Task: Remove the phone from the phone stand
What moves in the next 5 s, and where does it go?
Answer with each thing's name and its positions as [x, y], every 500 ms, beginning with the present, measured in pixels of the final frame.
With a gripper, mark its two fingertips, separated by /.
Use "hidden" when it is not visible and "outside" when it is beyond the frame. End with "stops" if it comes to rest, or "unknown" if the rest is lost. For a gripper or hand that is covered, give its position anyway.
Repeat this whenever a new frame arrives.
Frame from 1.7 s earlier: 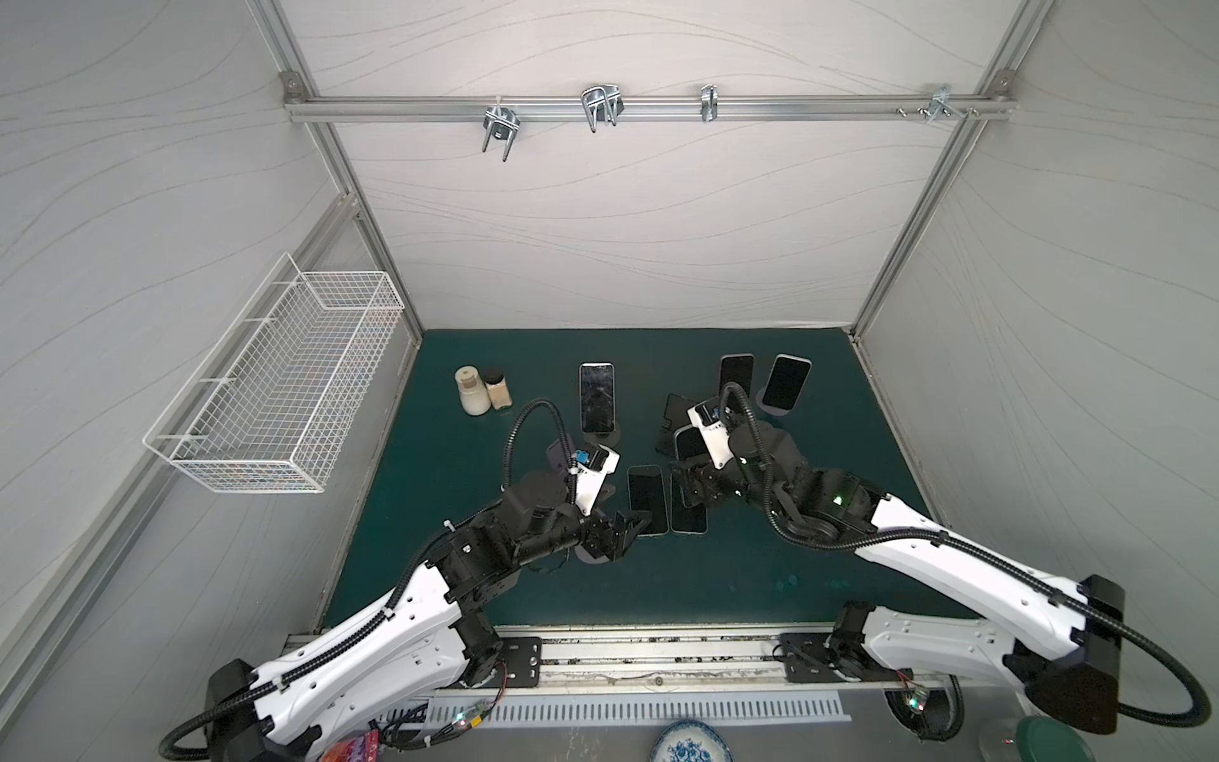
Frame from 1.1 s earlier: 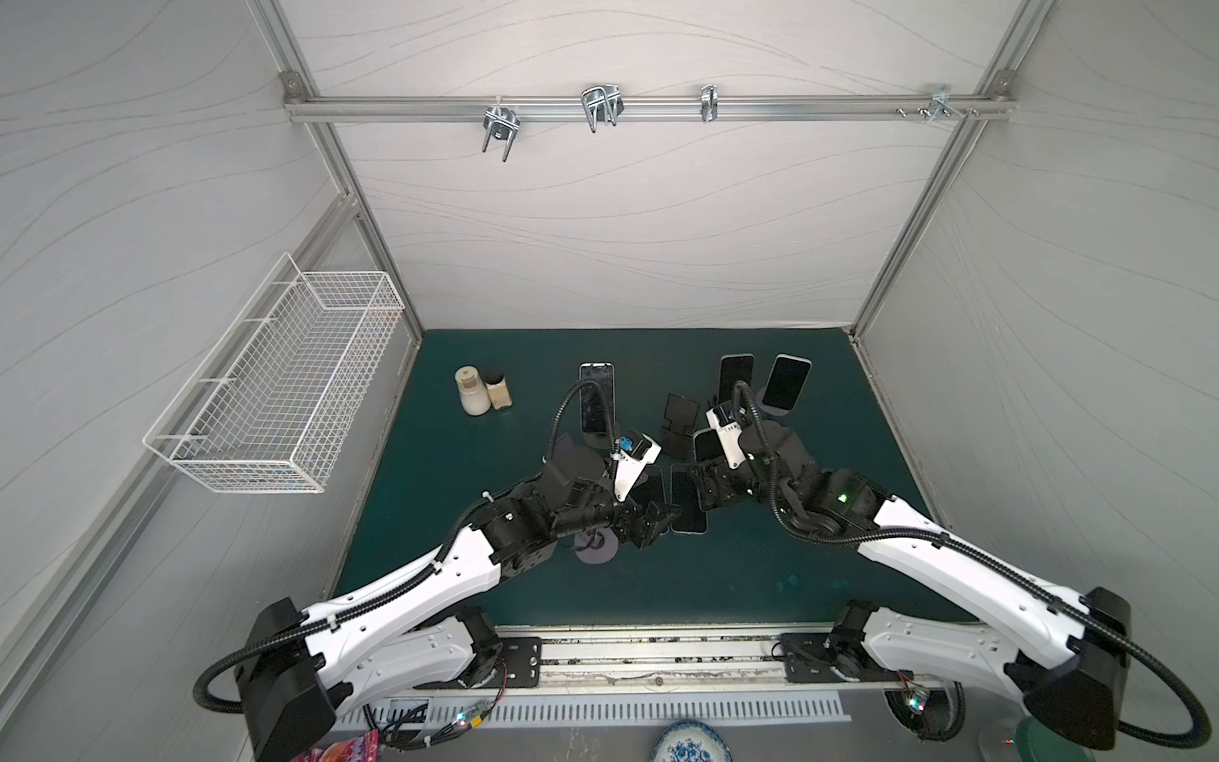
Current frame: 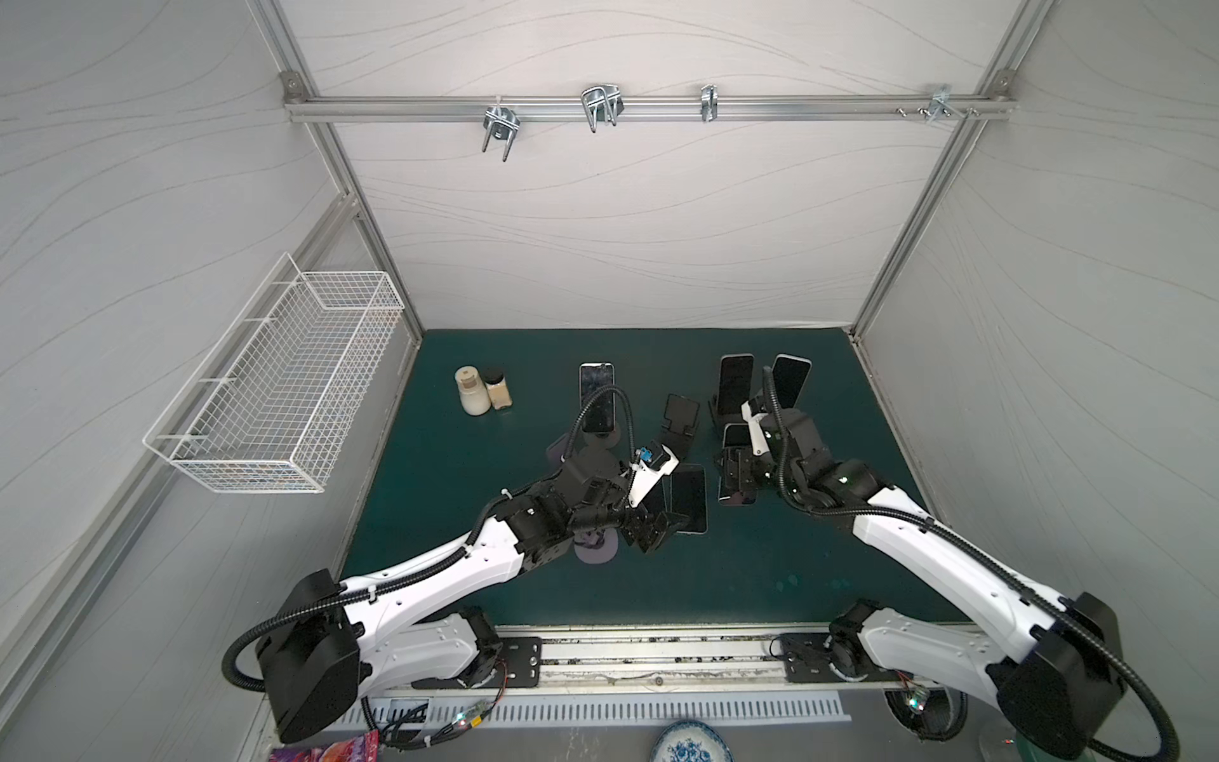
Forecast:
black smartphone: [737, 463] [739, 468] [739, 475] [737, 486] [733, 491] [731, 495] [729, 497] stops
right gripper: [718, 469]/[756, 467] [720, 470]/[759, 469] [720, 474]/[758, 474] [718, 482]/[756, 482] [714, 482]/[752, 482] stops

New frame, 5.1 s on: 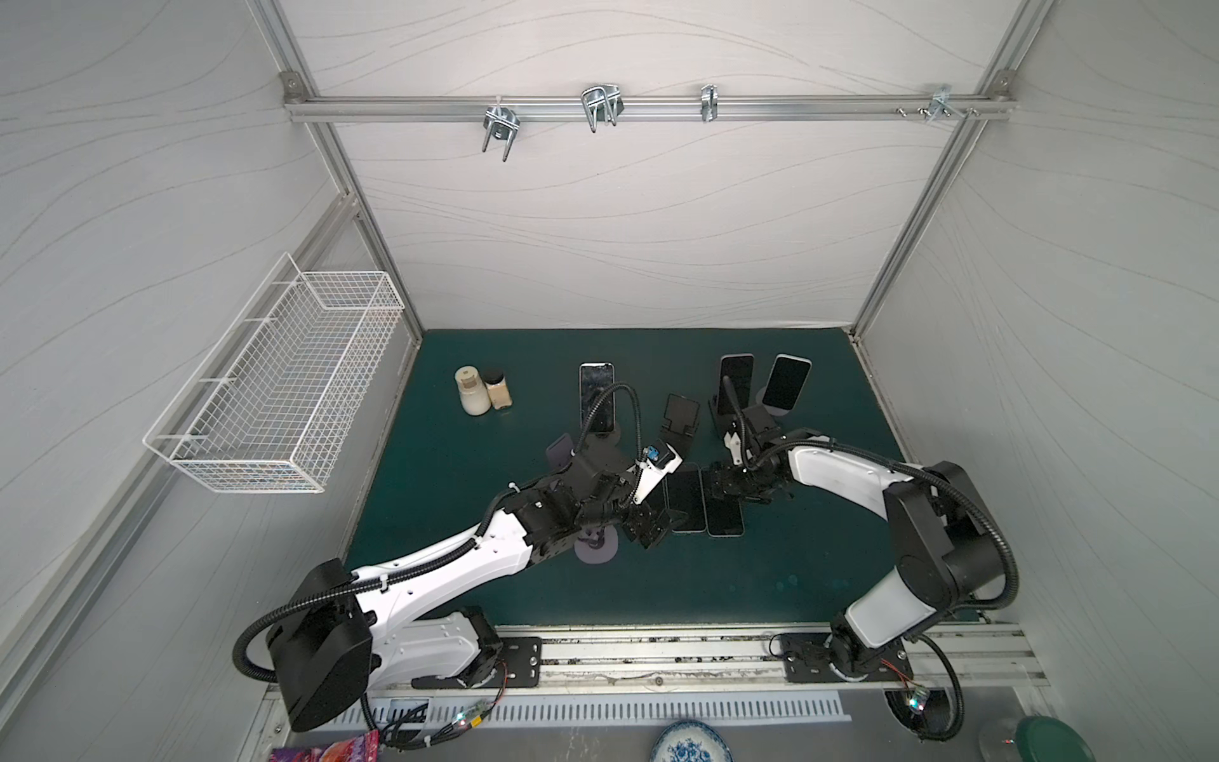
left gripper: [688, 512]/[668, 533] [688, 512]/[668, 533] [686, 511]/[667, 532] [684, 506]/[665, 528] [676, 494]/[658, 518] [661, 477]/[647, 502] [648, 461]/[636, 486] [639, 450]/[629, 474] [638, 446]/[629, 471] [634, 444]/[624, 469] [623, 438]/[615, 463]
right gripper: [701, 484]/[745, 484] [701, 484]/[745, 484] [701, 483]/[745, 483] [704, 475]/[747, 476] [707, 461]/[747, 465] [710, 440]/[743, 450] [694, 423]/[720, 438] [682, 414]/[705, 431] [677, 410]/[699, 429] [656, 417]/[676, 441] [642, 427]/[664, 451]

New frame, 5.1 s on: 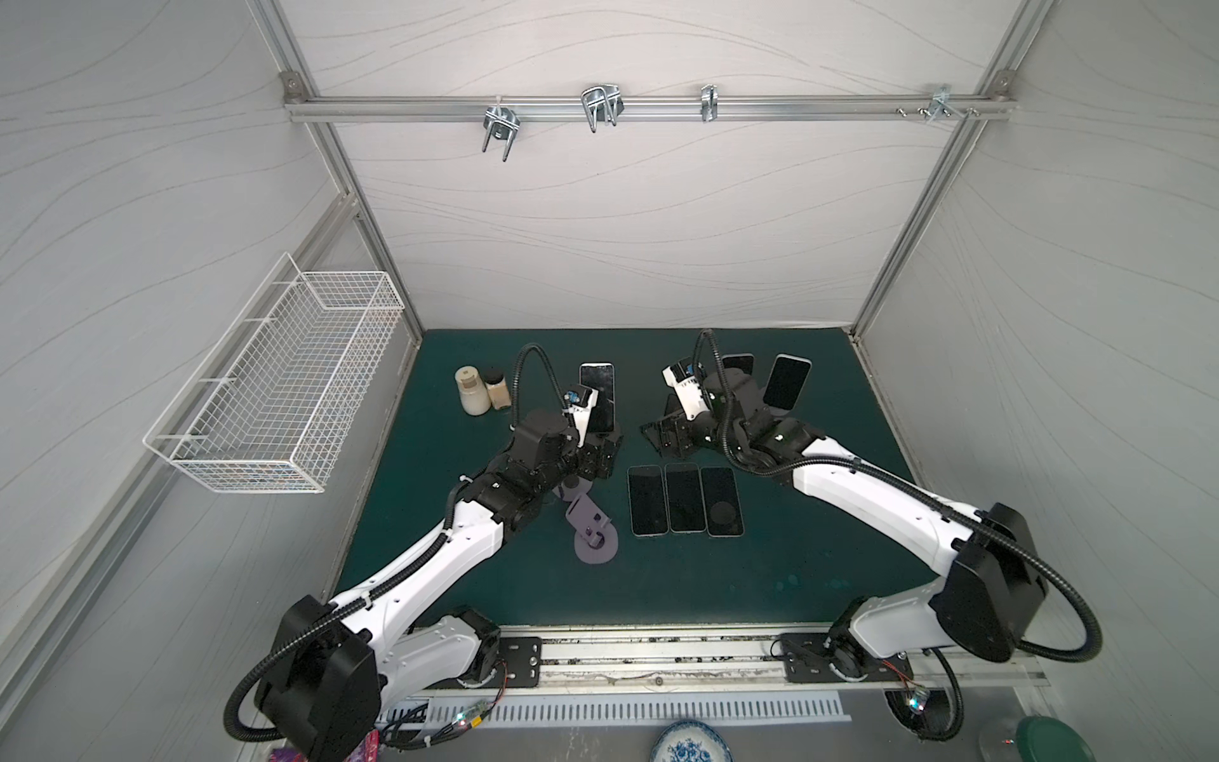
left gripper: [621, 436]/[613, 461] [613, 431]/[606, 455] [602, 408]/[598, 432] [596, 410]/[592, 434] [590, 408]/[587, 432] [579, 403]/[577, 428] [565, 388]/[562, 413] [562, 386]/[560, 411] stops
right gripper: [640, 429]/[663, 453] [629, 413]/[649, 440] [619, 391]/[636, 417] [613, 391]/[630, 415] [611, 385]/[627, 408] [602, 381]/[618, 403] [589, 383]/[614, 398] [582, 387]/[615, 394] [577, 387]/[615, 392] stops

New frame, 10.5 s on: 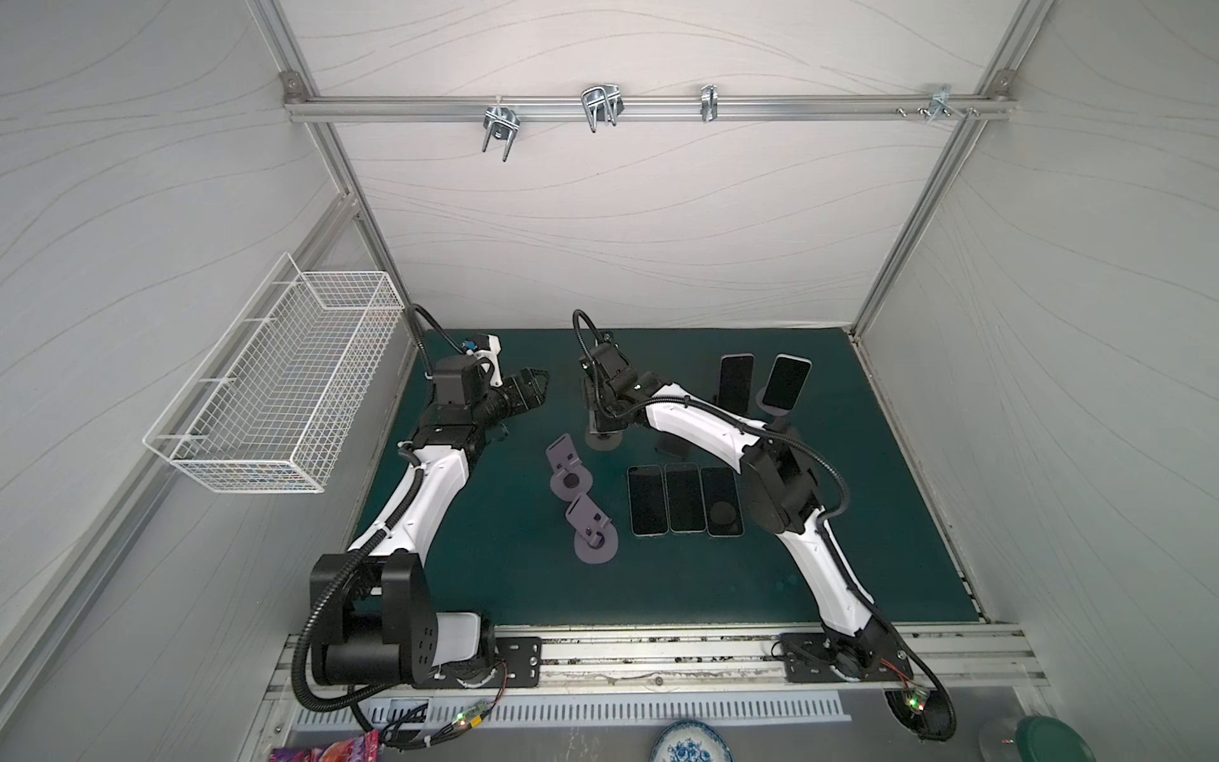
black smartphone with silver edge: [608, 396] [608, 387] [609, 379] [621, 391] [649, 407] [682, 427] [752, 460] [787, 488] [794, 505] [787, 503] [780, 499]
left gripper: [547, 371]/[545, 396] [547, 371]/[545, 396] [547, 370]/[545, 394] [547, 375]/[545, 400] [575, 389]/[572, 417] [611, 406]/[608, 434] [656, 420]/[647, 449] [666, 427]/[657, 456] [672, 450]/[660, 477] [675, 488]/[658, 510] [673, 524]/[654, 543]
right gripper: [589, 392]/[625, 392] [587, 383]/[625, 383] [589, 377]/[627, 377] [600, 387]/[638, 387] [626, 402]/[667, 402] [659, 421]/[701, 421] [729, 454]/[772, 454] [763, 482]/[809, 482] [770, 495]/[817, 495] [764, 491]/[810, 491] [757, 487]/[801, 487]

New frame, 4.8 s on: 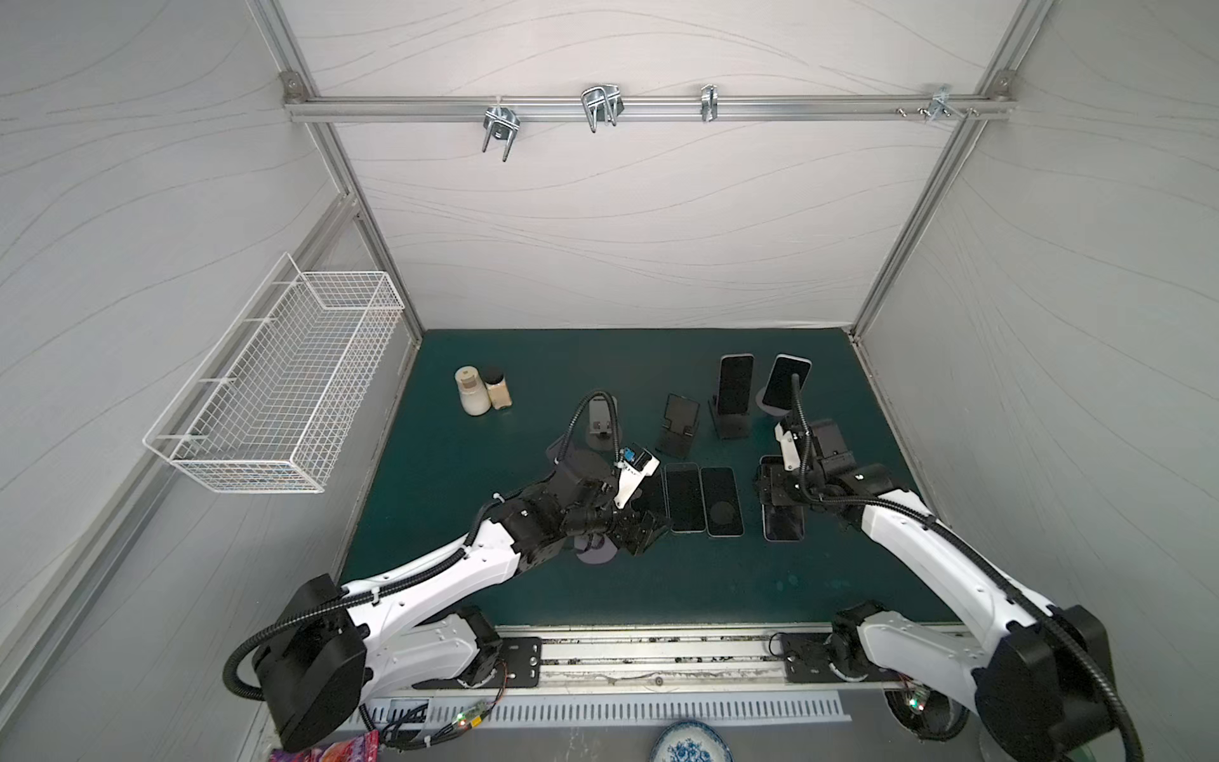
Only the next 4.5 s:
left gripper: [672, 522]/[653, 541] [675, 528]/[656, 546] [680, 541]/[660, 559] [685, 553]/[663, 572] stops

